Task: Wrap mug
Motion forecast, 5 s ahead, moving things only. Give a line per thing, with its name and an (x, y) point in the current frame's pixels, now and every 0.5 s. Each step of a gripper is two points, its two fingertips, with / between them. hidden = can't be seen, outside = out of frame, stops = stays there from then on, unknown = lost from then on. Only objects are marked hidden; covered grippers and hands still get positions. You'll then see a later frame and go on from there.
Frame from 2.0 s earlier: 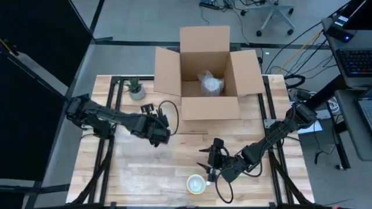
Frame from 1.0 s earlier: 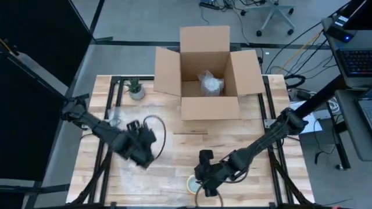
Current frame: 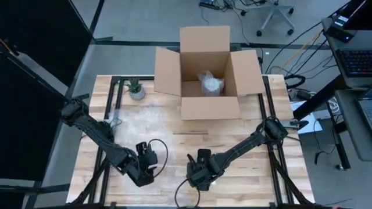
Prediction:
white mug with yellow rim: (202, 181) (206, 178) hidden hidden hidden hidden hidden (200, 171) (208, 168) (216, 165) (218, 168)
clear bubble wrap sheet: (140, 147) (143, 147) (152, 149) (157, 150) (156, 152) (157, 153) (160, 152) (164, 149) (169, 144) (173, 140) (173, 140)
left gripper: (155, 169)/(157, 167) (159, 168)/(160, 167) (175, 164)/(176, 163) (181, 160)/(182, 158) (171, 153)/(172, 152) (164, 151)/(165, 150) (160, 152)/(161, 150) (160, 153)/(162, 151) (167, 155)/(169, 153) (173, 157)/(174, 155) (167, 157)/(168, 155)
right gripper: (199, 176)/(199, 173) (203, 174)/(203, 171) (209, 172)/(209, 169) (210, 172)/(210, 169) (205, 174)/(205, 171) (200, 174)/(200, 171) (195, 171)/(196, 168) (196, 167)/(196, 165) (204, 164)/(204, 161) (212, 161)/(212, 158) (213, 163)/(213, 160)

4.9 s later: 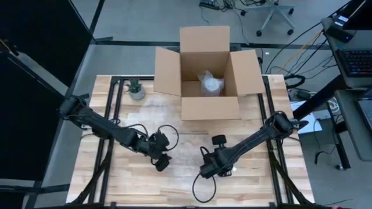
white mug with yellow rim: (221, 166) (203, 174) (207, 171) hidden hidden hidden (189, 151) (185, 151) (180, 151) (179, 148) (179, 146)
clear bubble wrap sheet: (174, 139) (170, 144) (171, 145) (174, 145) (179, 149) (181, 153) stops
left gripper: (170, 159)/(171, 157) (153, 146)/(155, 145) (154, 152)/(155, 150) (153, 161)/(154, 159) (158, 165)/(159, 163) (155, 154)/(156, 153) stops
right gripper: (217, 162)/(217, 159) (199, 169)/(200, 166) (203, 167)/(204, 164) (209, 167)/(210, 164) (213, 161)/(214, 158) (189, 149)/(191, 146) (186, 146)/(188, 143) (183, 146)/(185, 143) (180, 145)/(181, 142) (180, 141)/(182, 136) (180, 138)/(182, 130)

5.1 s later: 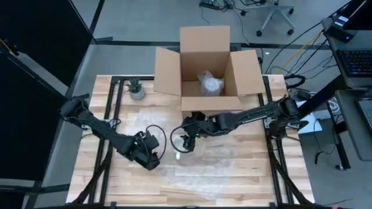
white mug with yellow rim: (178, 145) (178, 145) (178, 145) (179, 145) (180, 146) (188, 148) (192, 149) stops
clear bubble wrap sheet: (181, 153) (181, 153) (181, 153) (182, 153) (183, 153) (190, 154) (194, 154) (194, 154) (194, 154) (193, 154) (190, 154)
left gripper: (156, 155)/(158, 153) (155, 156)/(157, 153) (155, 156)/(156, 154) (156, 161)/(157, 158) (157, 165)/(158, 163) (163, 156)/(164, 154) (166, 149)/(166, 147) (166, 146)/(166, 145) (169, 150)/(169, 149) stops
right gripper: (180, 137)/(183, 129) (196, 154)/(199, 145) (213, 172)/(215, 161) (218, 165)/(219, 154) (223, 158)/(223, 146) (225, 161)/(226, 151) (228, 168)/(231, 160) (239, 172)/(242, 163) (244, 175)/(247, 168) (239, 171)/(241, 169) (226, 163)/(227, 162)

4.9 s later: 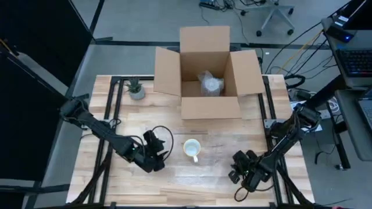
white mug with yellow rim: (192, 149) (192, 149) (192, 149) (192, 149) (193, 149) (195, 151) (197, 153) (197, 153) hidden hidden (196, 154)
clear bubble wrap sheet: (192, 154) (184, 153) (178, 153) (175, 153) stops
left gripper: (169, 152)/(169, 150) (169, 152)/(169, 150) (169, 152)/(168, 150) (171, 152)/(168, 142) (185, 148)/(181, 138) (187, 149)/(181, 139) (187, 149)/(181, 139) (187, 149)/(181, 139) (188, 149)/(184, 140) (190, 148)/(186, 139) (191, 149)/(188, 140)
right gripper: (230, 166)/(231, 164) (208, 153)/(209, 152) (191, 148)/(192, 147) (182, 152)/(186, 146) (182, 156)/(187, 145) (183, 154)/(187, 144) (192, 160)/(191, 149) (191, 161)/(191, 150) (190, 158)/(190, 149) stops

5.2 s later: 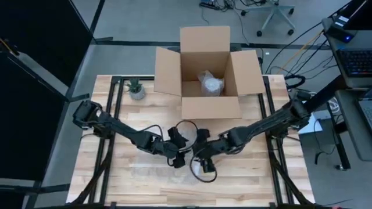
left gripper: (192, 150)/(189, 140) (192, 152)/(188, 143) (194, 151)/(191, 141) (190, 150)/(188, 141) (183, 147)/(180, 138) (190, 137)/(187, 127) (195, 146)/(194, 136) stops

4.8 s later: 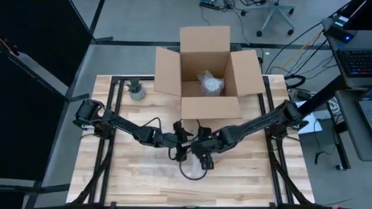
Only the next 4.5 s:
left gripper: (195, 145)/(194, 135) (195, 145)/(194, 135) (195, 145)/(194, 135) (195, 145)/(194, 135) (195, 145)/(194, 135) (195, 145)/(194, 135) (195, 145)/(195, 135) (191, 146)/(191, 136) (168, 152)/(170, 143) (151, 157)/(153, 147)

